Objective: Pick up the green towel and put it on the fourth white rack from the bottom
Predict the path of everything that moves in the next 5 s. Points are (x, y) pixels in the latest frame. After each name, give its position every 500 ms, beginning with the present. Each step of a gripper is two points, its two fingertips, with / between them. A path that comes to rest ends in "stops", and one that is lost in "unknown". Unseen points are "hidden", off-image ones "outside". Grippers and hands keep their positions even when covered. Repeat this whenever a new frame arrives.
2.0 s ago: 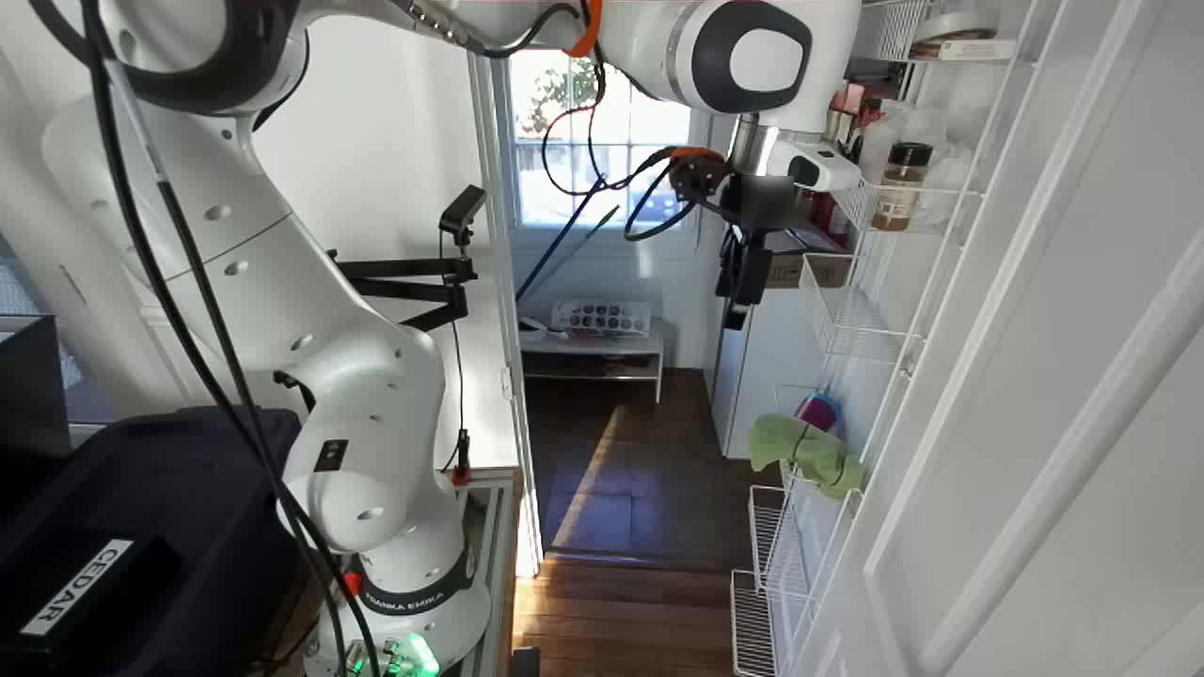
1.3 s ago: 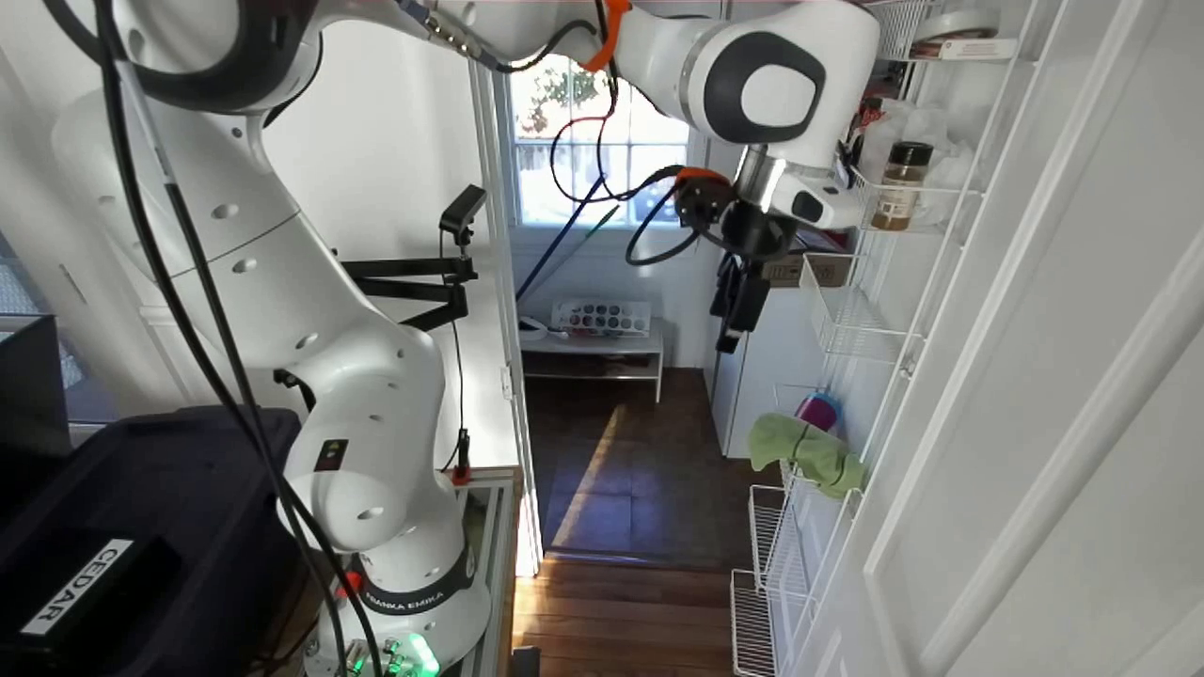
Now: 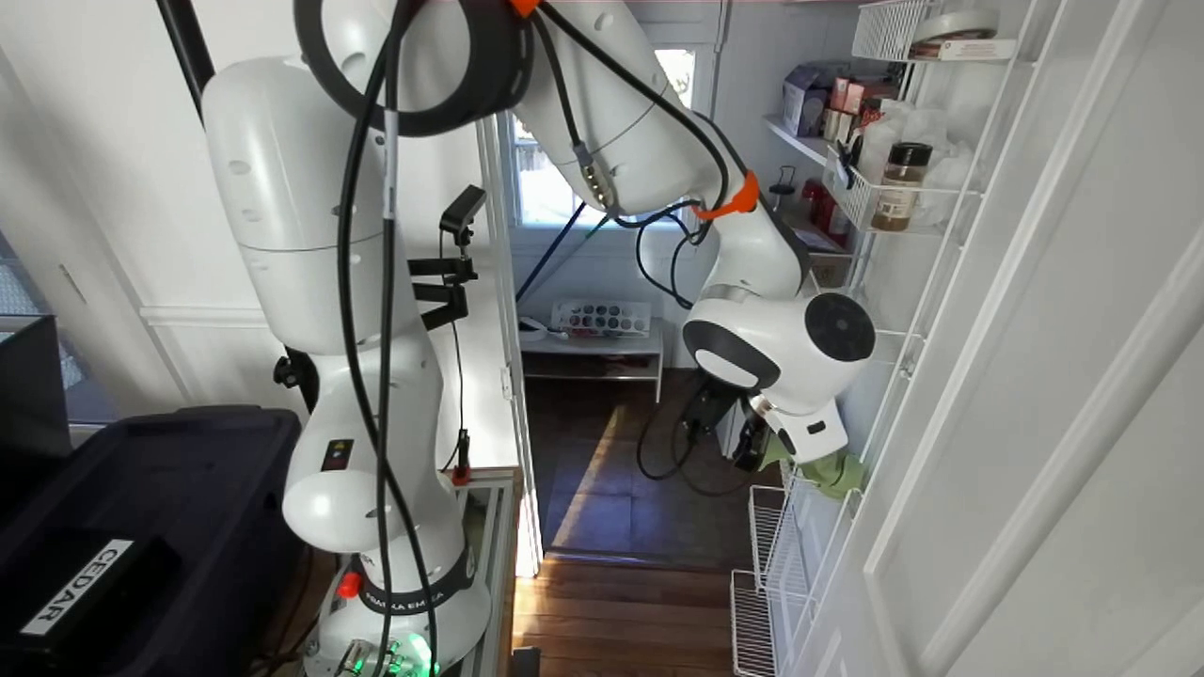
green towel: (807, 453) (807, 453) (807, 453) hidden hidden hidden hidden hidden (709, 384) (690, 344) (696, 311)
gripper: (740, 457)/(755, 408) (748, 457)/(760, 406) (769, 461)/(776, 409) (791, 468)/(795, 417) (803, 462)/(806, 428) (808, 456)/(810, 447) (812, 426)/(814, 417) (781, 414)/(783, 405) (734, 383)/(735, 373) (713, 332)/(713, 322) (728, 293)/(726, 282)

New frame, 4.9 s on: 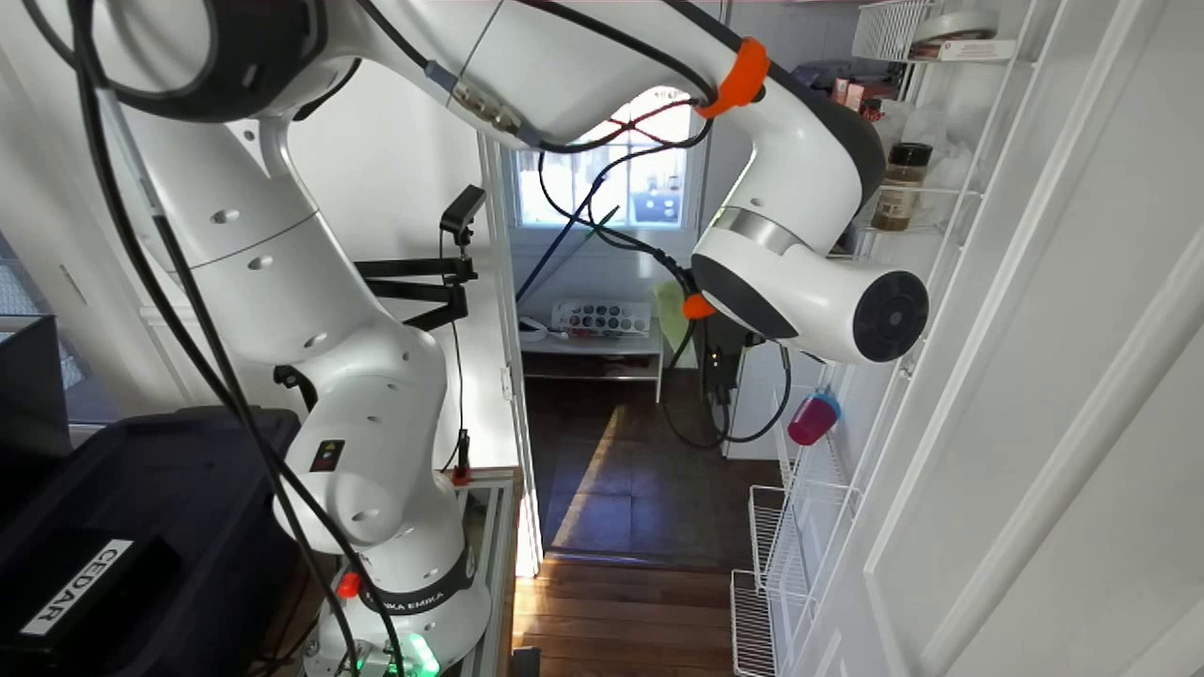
green towel: (685, 320) (719, 293) hidden hidden hidden hidden hidden hidden hidden (864, 303) (864, 303)
gripper: (719, 303)/(718, 292) (764, 276)/(762, 265) (811, 279)/(810, 268) (834, 272)/(831, 262) (854, 277)/(850, 267) (867, 289)/(865, 278) (877, 292)/(876, 278) (880, 310)/(878, 264) (885, 305)/(882, 249) (885, 286)/(883, 253) (862, 329)/(860, 263)

